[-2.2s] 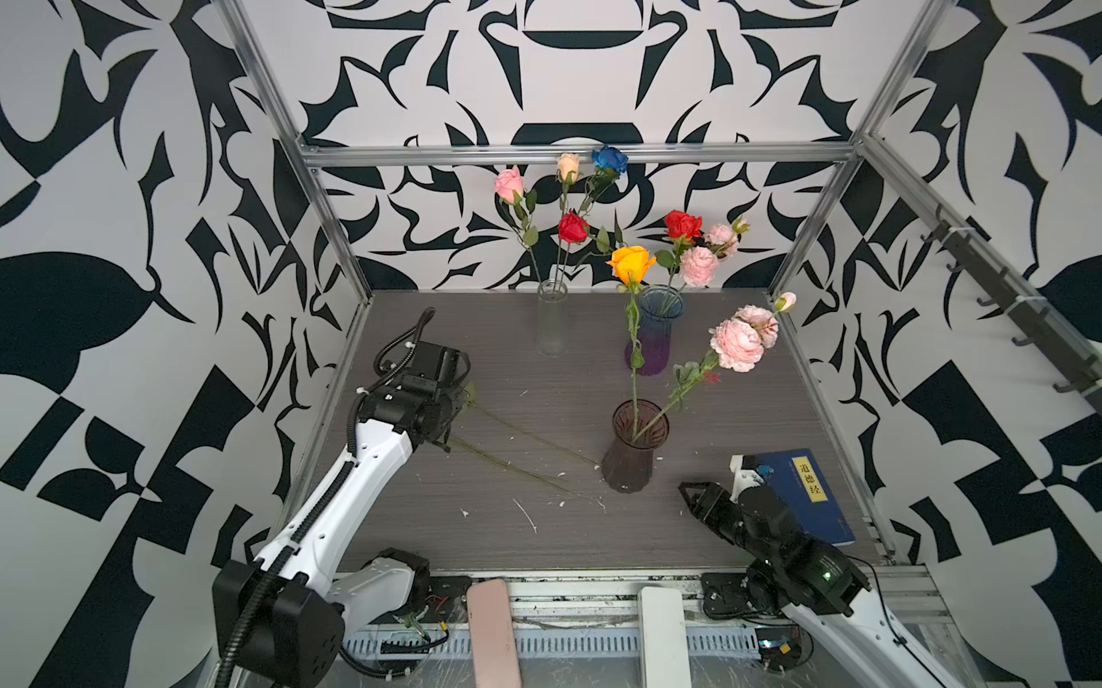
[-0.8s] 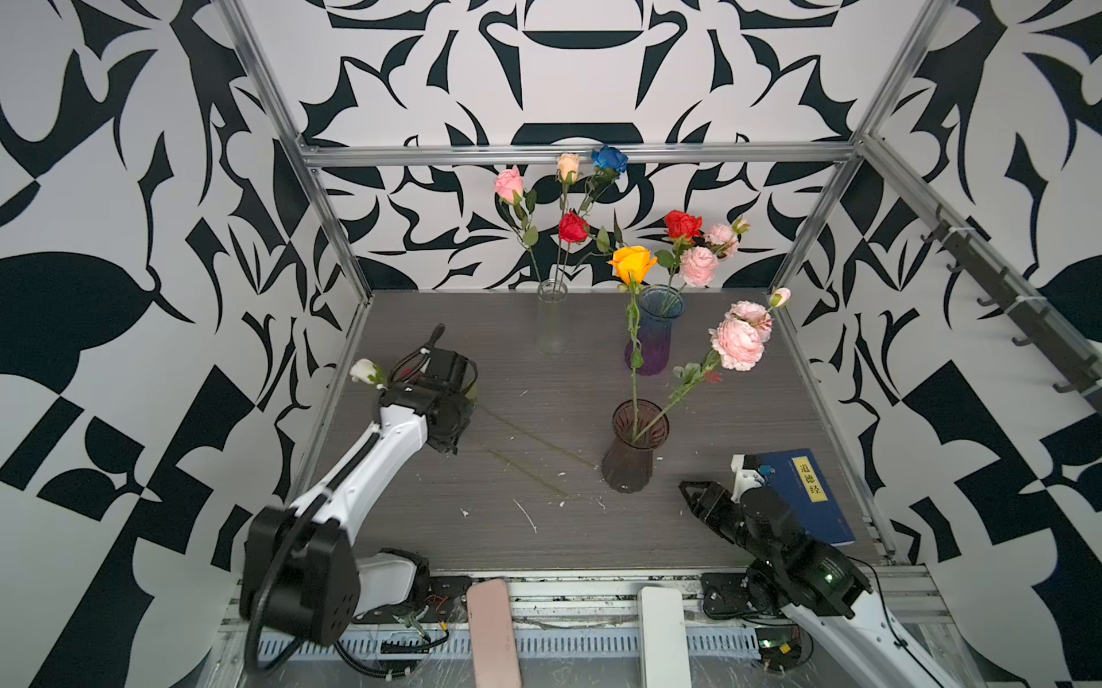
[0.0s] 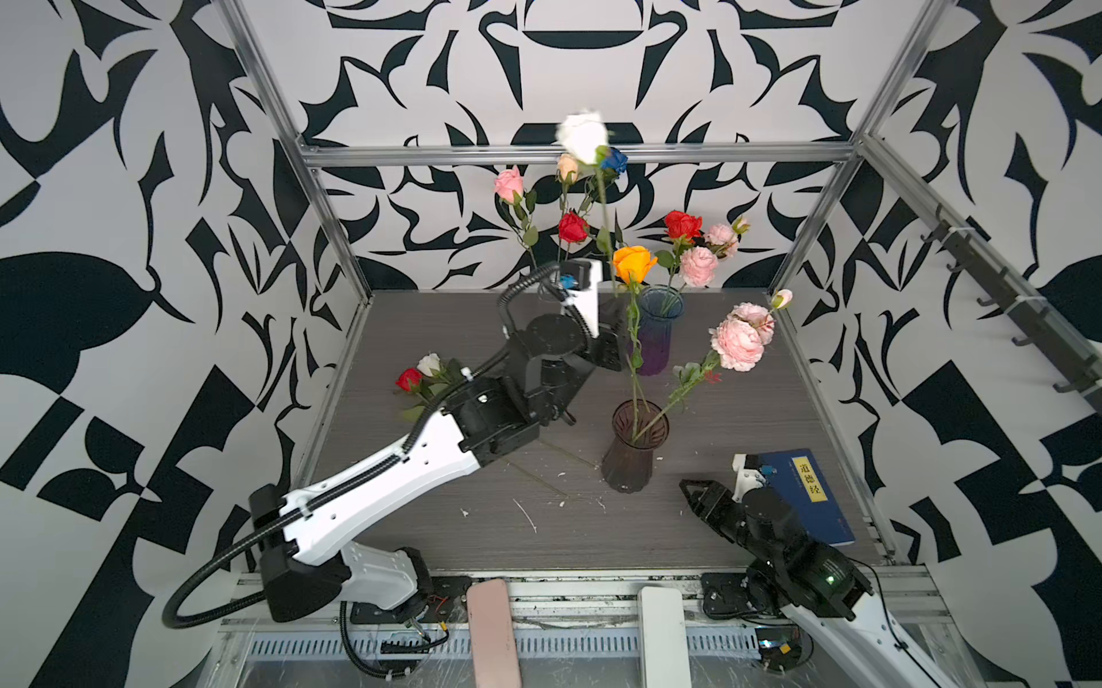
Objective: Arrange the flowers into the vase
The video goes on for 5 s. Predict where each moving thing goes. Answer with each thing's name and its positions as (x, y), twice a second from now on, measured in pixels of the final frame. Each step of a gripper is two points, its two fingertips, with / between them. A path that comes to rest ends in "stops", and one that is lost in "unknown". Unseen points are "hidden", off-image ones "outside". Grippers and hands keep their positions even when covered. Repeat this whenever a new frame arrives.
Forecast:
white rose: (606, 258) (685, 289) (659, 320) (648, 350) stops
red rose: (474, 428) (474, 428) (474, 428) (474, 428) (474, 428) (474, 428) (494, 388) (546, 306) (636, 272) (634, 258) (629, 347)
robot's left gripper: (620, 301)/(623, 302) (668, 323)/(671, 324) (643, 359)/(646, 360) (511, 364)/(547, 367) (459, 444)/(478, 428) (457, 435)/(469, 424) (446, 413)/(448, 411) (543, 301)/(545, 300) (639, 284)/(641, 284) (634, 269)/(636, 270) (620, 351)/(640, 355)

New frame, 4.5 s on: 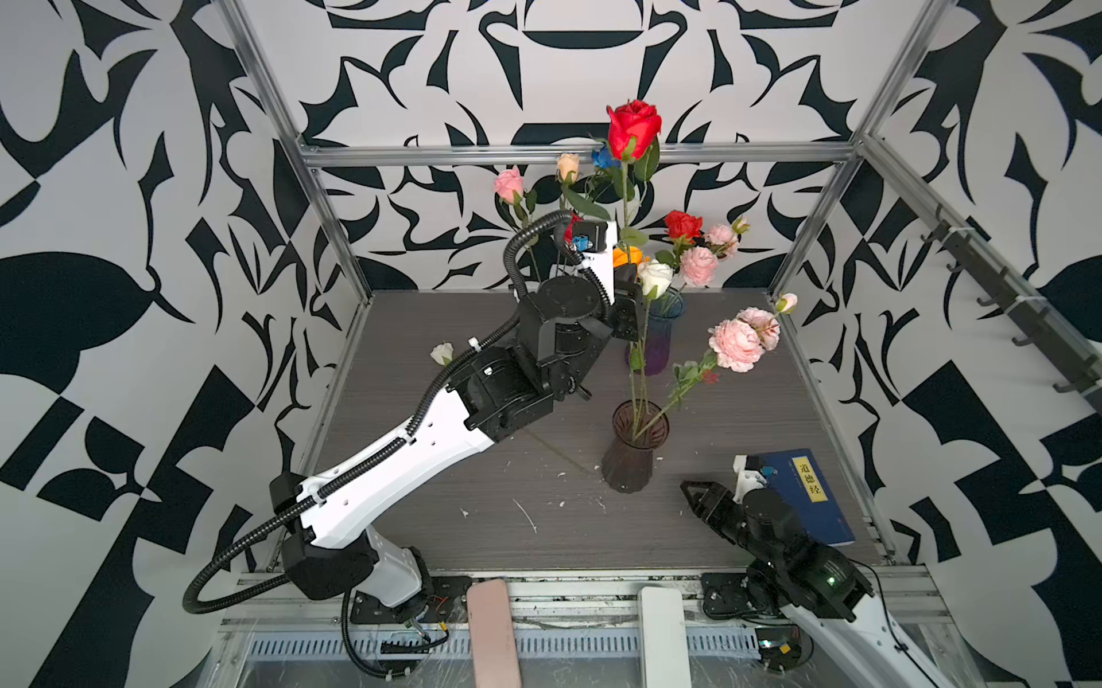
red rose: (634, 258) (629, 347) (636, 365) stops
white rose with broad leaves: (504, 409) (504, 409) (504, 409) (504, 409) (501, 411) (488, 396) (521, 335) (618, 272) (678, 291) (681, 349) (680, 369)
robot's left gripper: (634, 269)/(636, 270) (620, 351)/(640, 355) (495, 390)/(522, 381) (473, 425)/(490, 411) (480, 416)/(494, 405) (484, 410)/(485, 409) (492, 329)/(494, 328) (648, 284)/(650, 285) (664, 297)/(666, 298) (656, 334)/(687, 351) (576, 339)/(630, 370)

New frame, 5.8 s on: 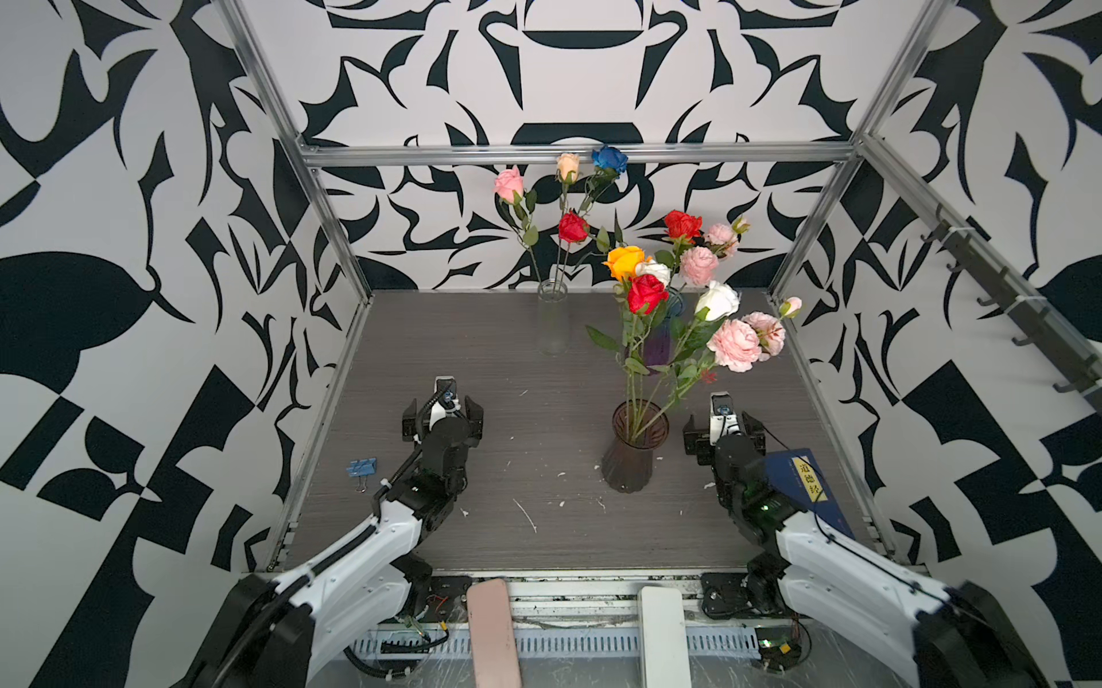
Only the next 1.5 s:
robot's left gripper: (417, 401)/(466, 398) (409, 398)/(453, 393) (400, 389)/(445, 383) (412, 390)/(455, 387)
robot's right gripper: (694, 417)/(742, 413) (691, 408)/(735, 405) (702, 390)/(747, 394) (702, 392)/(747, 396)

